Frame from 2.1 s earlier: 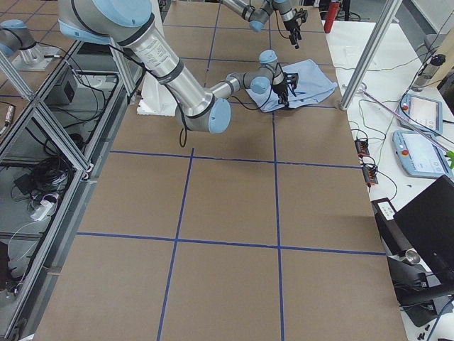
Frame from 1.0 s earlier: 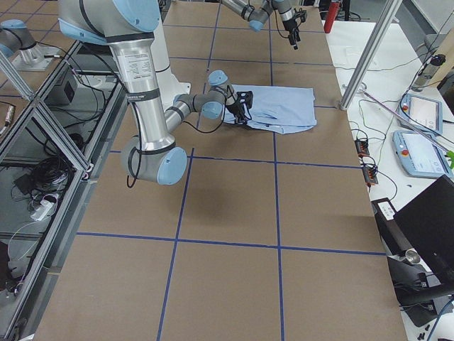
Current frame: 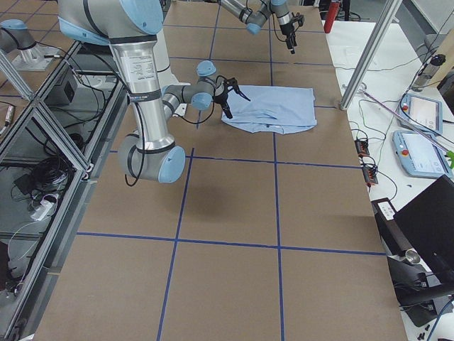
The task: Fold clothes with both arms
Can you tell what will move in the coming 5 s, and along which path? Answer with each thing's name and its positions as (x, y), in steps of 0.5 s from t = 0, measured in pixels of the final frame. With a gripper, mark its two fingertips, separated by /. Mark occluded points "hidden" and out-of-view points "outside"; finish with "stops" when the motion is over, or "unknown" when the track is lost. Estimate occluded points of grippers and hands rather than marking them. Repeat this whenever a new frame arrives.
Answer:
robot's left gripper: (295, 47)/(293, 54) (294, 48)/(292, 55) (294, 48)/(292, 54) (294, 48)/(292, 54) (293, 48)/(291, 55) (292, 48)/(290, 55) (287, 50)/(286, 55) (257, 63)/(258, 66) (226, 77)/(229, 81) (219, 86)/(222, 90) (220, 89)/(222, 93)
robot's right gripper: (227, 107)/(231, 118) (226, 112)/(228, 116) (228, 116)/(228, 117) (231, 121)/(231, 121) (223, 128)/(223, 128) (217, 125)/(217, 128) (221, 107)/(222, 120) (225, 104)/(221, 120) (234, 108)/(228, 123) stops

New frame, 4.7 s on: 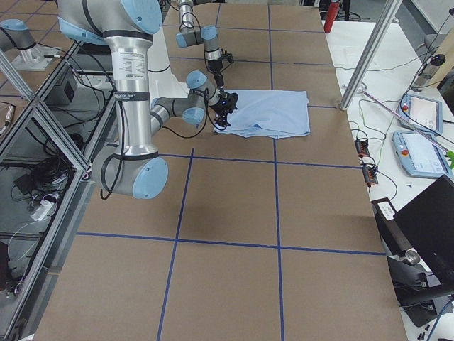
robot's right gripper: (236, 110)/(230, 125) (236, 111)/(230, 126) (236, 111)/(230, 126) (236, 111)/(230, 126) (236, 111)/(230, 126) (236, 111)/(230, 126) (236, 111)/(230, 127) (236, 111)/(230, 127) (236, 108)/(228, 121) (227, 109)/(219, 119) (221, 115)/(213, 125)

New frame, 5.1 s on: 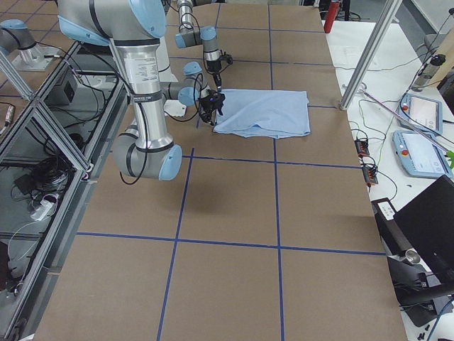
light blue shirt: (263, 113) (263, 113) (263, 113) (264, 113) (264, 113) (262, 112) (254, 109) (246, 106) (241, 104) (245, 106) (249, 107)
robot's left gripper: (220, 92)/(220, 93) (220, 92)/(220, 93) (220, 93)/(220, 93) (220, 92)/(220, 92) (220, 92)/(220, 92) (219, 92)/(219, 92) (217, 80)/(217, 80) (208, 55)/(208, 55) (217, 56)/(217, 56) (236, 61)/(236, 61) (252, 72)/(252, 72)
robot's right gripper: (221, 116)/(213, 125) (225, 115)/(217, 124) (227, 115)/(219, 124) (227, 116)/(220, 125) (227, 118)/(222, 123) (226, 119)/(225, 120) (226, 107)/(226, 107) (211, 87)/(211, 87) (219, 86)/(219, 87) (242, 92)/(241, 93) (253, 97)/(252, 98)

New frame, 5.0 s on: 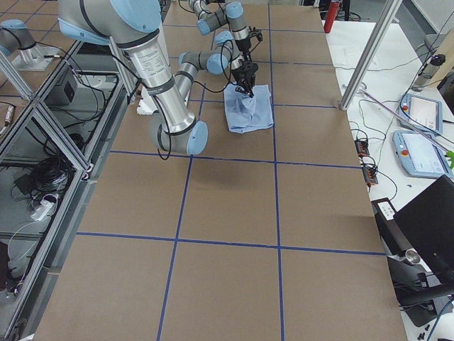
robot's left gripper: (251, 71)/(251, 71) (259, 80)/(259, 81) (260, 82)/(260, 82) (262, 74)/(263, 79) (263, 70)/(263, 77) (263, 70)/(263, 77) (263, 70)/(263, 76) (261, 72)/(262, 79) (254, 83)/(255, 91) (259, 86)/(261, 95) (278, 79)/(280, 89)
robot's right gripper: (252, 97)/(252, 97) (259, 103)/(259, 104) (262, 108)/(261, 108) (261, 98)/(256, 106) (248, 100)/(247, 110) (253, 107)/(254, 117) (271, 118)/(272, 127) (297, 120)/(297, 130) (299, 112)/(299, 122) stops

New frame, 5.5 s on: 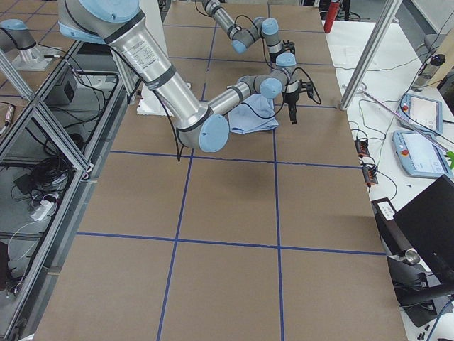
robot's left gripper: (281, 73)/(283, 81) (271, 48)/(270, 57) (266, 14)/(261, 22) outside/(253, 1) outside outside outside outside stops
robot's right gripper: (294, 113)/(294, 124) (294, 126)/(298, 139) (283, 168)/(289, 187) (240, 210)/(240, 234) (214, 216)/(210, 240) (212, 216)/(208, 241) (211, 217)/(207, 241) (213, 216)/(209, 240) (216, 214)/(212, 239) stops

